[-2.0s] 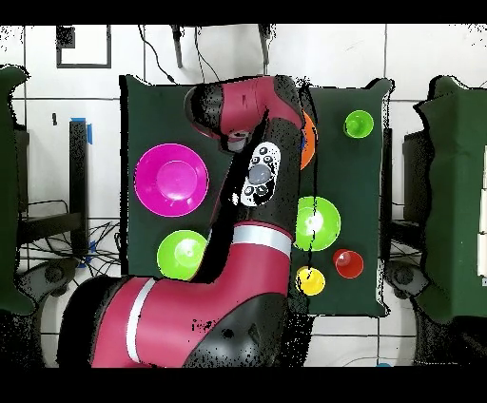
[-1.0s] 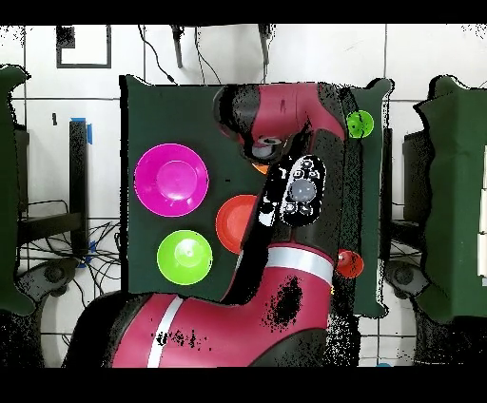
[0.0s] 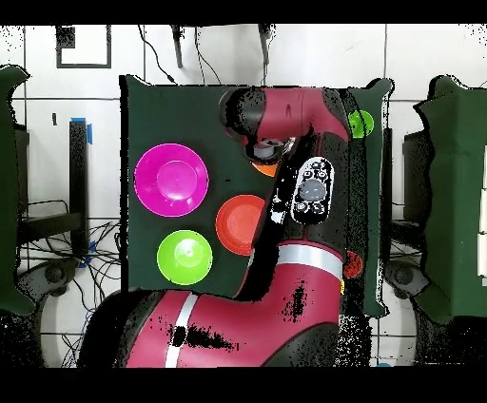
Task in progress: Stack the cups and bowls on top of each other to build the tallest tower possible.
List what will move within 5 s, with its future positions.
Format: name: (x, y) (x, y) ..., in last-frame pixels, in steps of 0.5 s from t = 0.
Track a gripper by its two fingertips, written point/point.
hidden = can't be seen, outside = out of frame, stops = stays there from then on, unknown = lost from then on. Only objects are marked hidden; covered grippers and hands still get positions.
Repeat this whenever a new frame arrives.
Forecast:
gripper: (285, 154)/(285, 154) (287, 158)/(287, 158) (286, 157)/(286, 157) (285, 160)/(285, 160) (284, 159)/(284, 159) (283, 159)/(283, 159) (282, 159)/(282, 159) (279, 154)/(279, 154) (274, 149)/(274, 149) (274, 149)/(274, 149) (274, 154)/(274, 154)

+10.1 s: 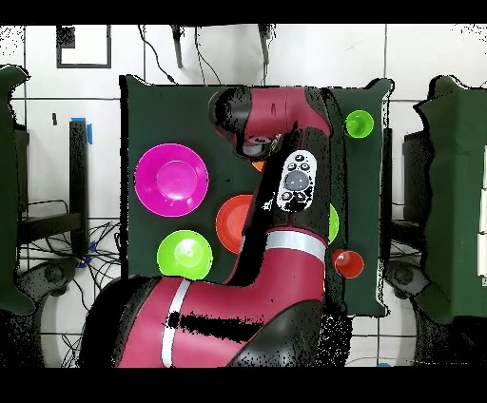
gripper: (274, 152)/(274, 152) (273, 145)/(273, 145) (270, 144)/(270, 144) (268, 144)/(268, 144) (260, 143)/(275, 143) (260, 141)/(275, 141) (260, 143)/(276, 143) (262, 138)/(280, 139) (268, 135)/(286, 136) (298, 132)/(316, 134) (321, 129)/(339, 133)

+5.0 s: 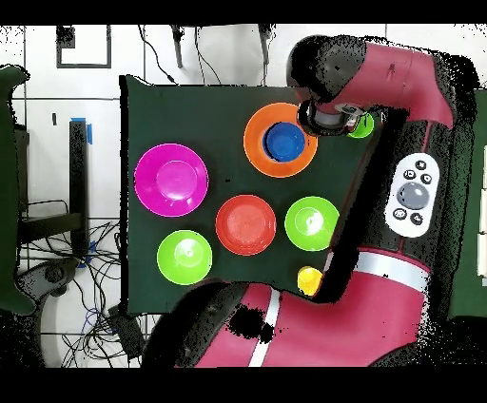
orange bowl: (280, 140) (280, 140) (280, 140) (280, 140) (286, 137) stops
blue cup: (285, 141) (285, 141) (285, 141) (285, 141) (291, 138) stops
gripper: (322, 129)/(339, 133) (323, 125)/(340, 127) (313, 122)/(329, 124) (312, 122)/(327, 122) (319, 118)/(334, 117) (323, 109)/(338, 107) (321, 107)/(337, 105) (321, 102)/(337, 100) (327, 107)/(343, 105) (336, 110)/(352, 109) (336, 114)/(352, 112)

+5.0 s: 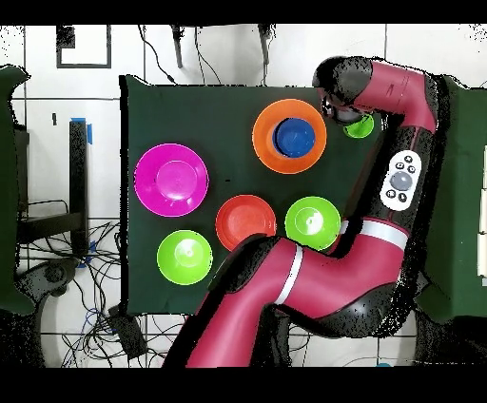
small green cup: (358, 124) (358, 124) (359, 118) (361, 113) (362, 111) (363, 97) (363, 89) (353, 93) (341, 96) (328, 92) (311, 95)
gripper: (336, 113)/(352, 112) (332, 121)/(347, 119) (344, 118)/(344, 118) (346, 119)/(346, 119) (348, 114)/(348, 114) (351, 97)/(351, 97) (346, 92)/(346, 92) (333, 99)/(333, 99) (322, 102)/(322, 102) (308, 98)/(308, 98) (291, 101)/(291, 101)

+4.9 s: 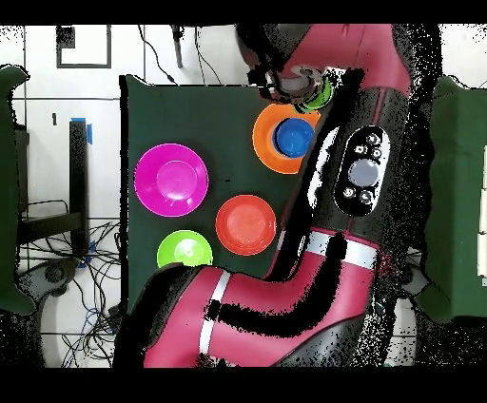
small green cup: (314, 93) (301, 102) (298, 104) (299, 103) (300, 103) (299, 104) (298, 106) (298, 106) (298, 106) (299, 106) (300, 113)
gripper: (294, 99)/(294, 99) (282, 109)/(282, 109) (281, 111)/(281, 111) (283, 108)/(283, 108) (283, 108)/(283, 108) (282, 111)/(282, 111) (282, 112)/(282, 112) (282, 111)/(282, 111) (282, 111)/(282, 111) (283, 111)/(283, 111) (283, 117)/(283, 117)

